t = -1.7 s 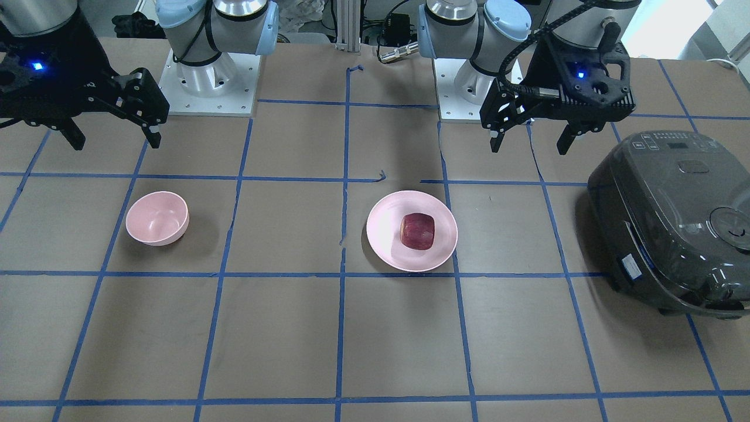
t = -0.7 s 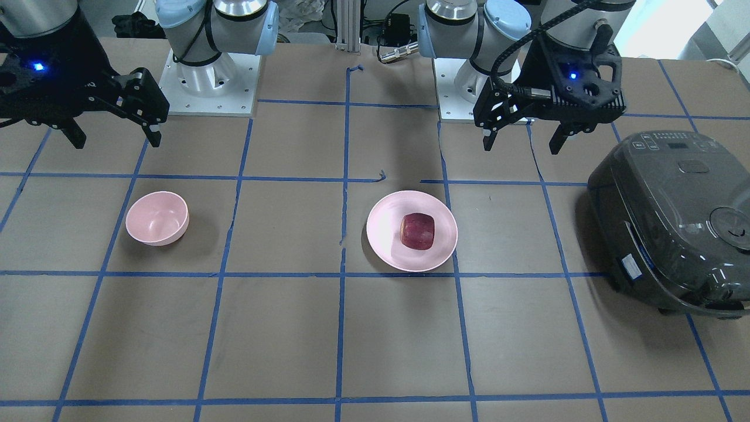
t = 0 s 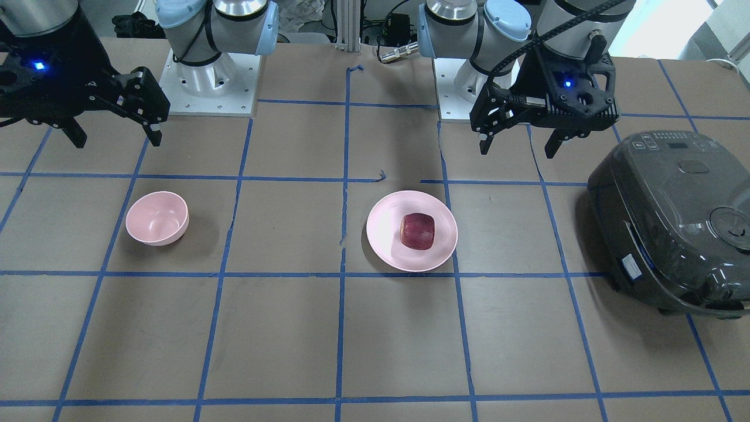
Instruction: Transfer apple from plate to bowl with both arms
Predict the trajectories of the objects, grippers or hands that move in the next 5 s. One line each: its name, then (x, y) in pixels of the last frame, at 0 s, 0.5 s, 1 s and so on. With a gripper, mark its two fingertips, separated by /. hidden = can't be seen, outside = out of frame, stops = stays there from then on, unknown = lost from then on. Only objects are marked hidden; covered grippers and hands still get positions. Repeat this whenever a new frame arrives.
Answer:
dark red apple: (417, 231) (417, 231) (417, 231) (417, 231) (417, 231) hidden hidden hidden hidden (400, 218) (404, 218)
small pink bowl: (157, 218) (157, 218) (157, 218) (157, 218) (157, 218) (157, 218) (157, 218) (156, 216) (154, 213) (162, 214) (183, 217)
robot's left gripper: (545, 154)/(486, 152) (534, 160)/(477, 159) (495, 198)/(444, 197) (460, 223)/(416, 221) (441, 236)/(400, 232) (442, 235)/(403, 233) (435, 236)/(405, 234) (439, 232)/(405, 231) (423, 217)/(387, 215) (414, 219)/(378, 216) (422, 218)/(386, 216)
robot's right gripper: (156, 141)/(86, 142) (157, 140)/(87, 142) (157, 140)/(88, 142) (156, 140)/(87, 142) (151, 156)/(85, 157) (140, 198)/(89, 196) (157, 215)/(113, 215) (170, 212)/(130, 211) (150, 214)/(122, 213) (135, 214)/(133, 214) (154, 220)/(152, 220)

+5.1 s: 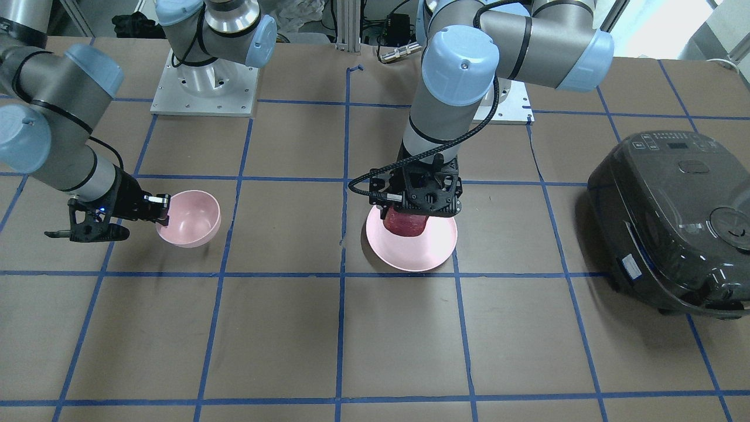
dark red apple: (405, 218) (405, 216) (391, 214) (376, 213) (360, 211) (315, 215) (296, 218) (289, 221) (283, 224) stops
small pink bowl: (189, 218) (253, 219) (265, 220) (270, 221) (276, 221) stops
robot's left gripper: (422, 219)/(386, 217) (422, 218)/(386, 215) (421, 216)/(385, 213) (414, 218)/(378, 216) (382, 211)/(346, 211) (330, 218)/(296, 221) (305, 212)/(273, 216) (302, 217)/(271, 222) (298, 221)/(268, 226) (298, 222)/(259, 229) (301, 226)/(255, 228)
robot's right gripper: (166, 221)/(164, 221) (229, 220)/(227, 220) (252, 220)/(250, 220) (260, 222)/(236, 222) (223, 222)/(173, 221) (185, 178)/(123, 175) (178, 153)/(111, 151) (188, 150)/(122, 149) (179, 157)/(112, 153) stops

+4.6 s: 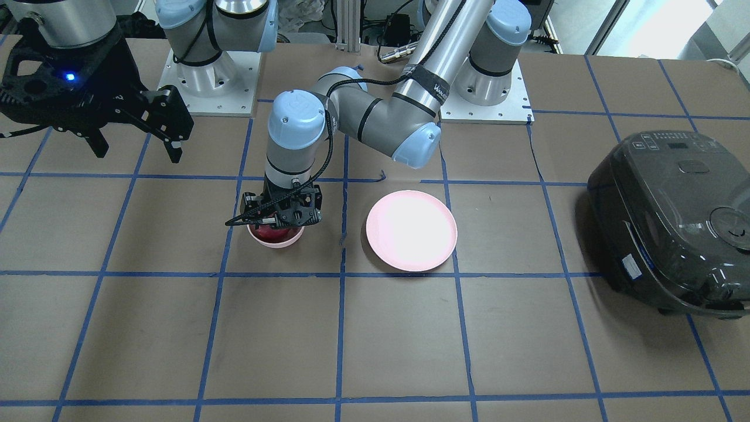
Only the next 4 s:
robot's left gripper: (298, 222)/(256, 228) (305, 228)/(259, 229) (375, 210)/(325, 206) (489, 160)/(434, 160) (547, 143)/(492, 147) stops

